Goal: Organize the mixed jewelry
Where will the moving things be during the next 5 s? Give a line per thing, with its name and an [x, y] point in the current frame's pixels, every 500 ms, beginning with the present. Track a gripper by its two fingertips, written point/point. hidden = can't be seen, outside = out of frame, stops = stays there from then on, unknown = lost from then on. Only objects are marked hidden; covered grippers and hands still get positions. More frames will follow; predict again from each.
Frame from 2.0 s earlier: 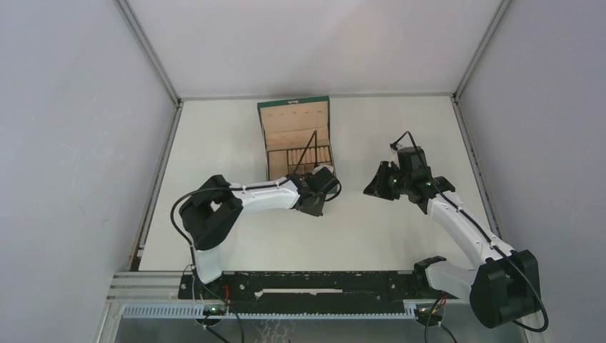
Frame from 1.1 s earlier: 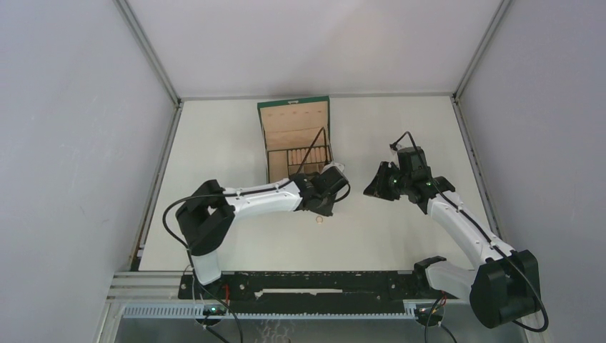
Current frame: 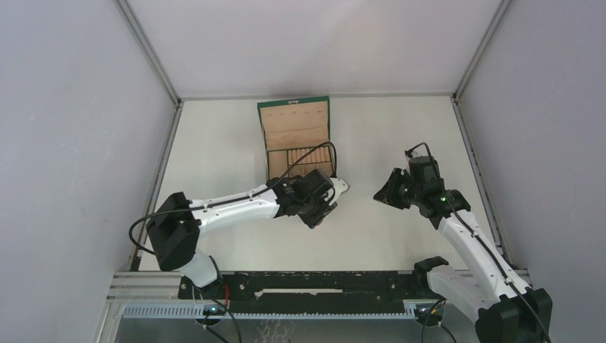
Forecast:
small gold ring: hidden hidden hidden [320, 220] [320, 217] [320, 202] [316, 183] [317, 182] [317, 182] [319, 178] [321, 172]
robot's left gripper: [314, 214]/[319, 221] [315, 217]/[319, 224] [318, 212]/[322, 219] [318, 212]/[321, 218] [321, 217]/[321, 217] [316, 207]/[316, 207] [317, 180]/[317, 180] [316, 180]/[316, 180] [316, 180]/[316, 180] [299, 176]/[319, 177] [290, 153]/[308, 150]
robot's right gripper: [376, 197]/[378, 198] [377, 198]/[380, 199] [377, 199]/[379, 200] [376, 199]/[379, 200] [376, 198]/[379, 199] [369, 191]/[372, 192] [338, 186]/[343, 189] [323, 181]/[328, 185] [320, 181]/[321, 182] [321, 180]/[321, 180] [327, 171]/[327, 171]

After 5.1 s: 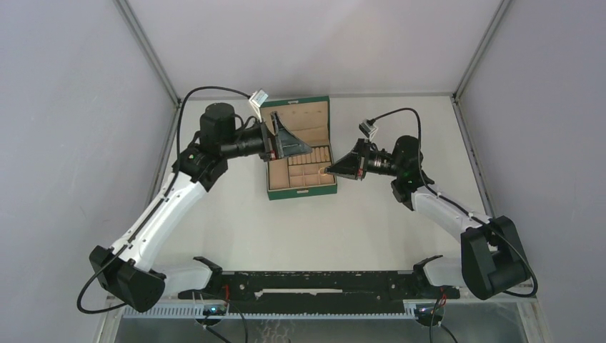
small gold ring: [322, 171] [324, 171] [323, 166] [320, 160] [319, 159] [320, 159] [316, 155] hidden hidden hidden hidden
robot's left gripper: [298, 151]/[311, 148] [313, 150]/[316, 144] [316, 153]/[317, 148] [316, 158]/[318, 153] [317, 160]/[318, 158] [318, 160]/[318, 159] [315, 155]/[315, 155] [300, 151]/[300, 151] [303, 151]/[303, 151] [305, 153]/[305, 153] [306, 155]/[306, 155]
robot's right gripper: [325, 169]/[325, 169] [326, 169]/[326, 169] [325, 163]/[325, 163] [322, 157]/[322, 157] [321, 156]/[321, 156] [320, 157]/[320, 157] [330, 152]/[329, 155] [380, 159]/[387, 167] [383, 176]/[392, 183] stops

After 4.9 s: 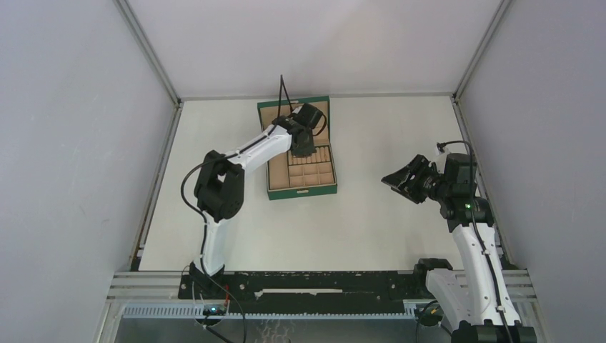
green jewelry box with hinged lid: [298, 148] [298, 148] [298, 148] [298, 148] [298, 148] [298, 148] [298, 148] [298, 149] [300, 167] stops
robot's left gripper: [306, 155]/[306, 155] [306, 157]/[306, 157] [304, 158]/[309, 157] [306, 155]/[311, 154] [307, 156]/[307, 156] [305, 153]/[307, 153] [267, 71]/[274, 70] [264, 98]/[272, 96] [277, 147]/[285, 146] [284, 157]/[291, 157] [291, 177]/[296, 176]
robot's right gripper: [384, 179]/[392, 186] [384, 179]/[392, 186] [384, 179]/[393, 187] [385, 180]/[393, 187] [385, 181]/[393, 188] [385, 181]/[393, 188] [384, 180]/[392, 188] [384, 181]/[392, 188] [383, 180]/[391, 188] [360, 178]/[370, 183] [326, 155]/[336, 158]

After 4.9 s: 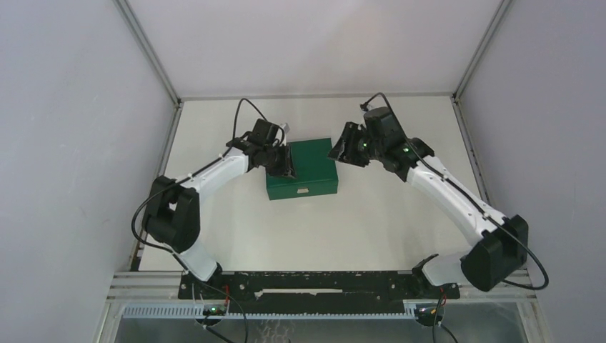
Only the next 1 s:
robot's left gripper: [292, 177]/[296, 177] [270, 157]/[276, 156] [235, 112]/[247, 109]
robot's right gripper: [329, 156]/[339, 159] [315, 168]/[324, 170] [382, 81]/[405, 88]

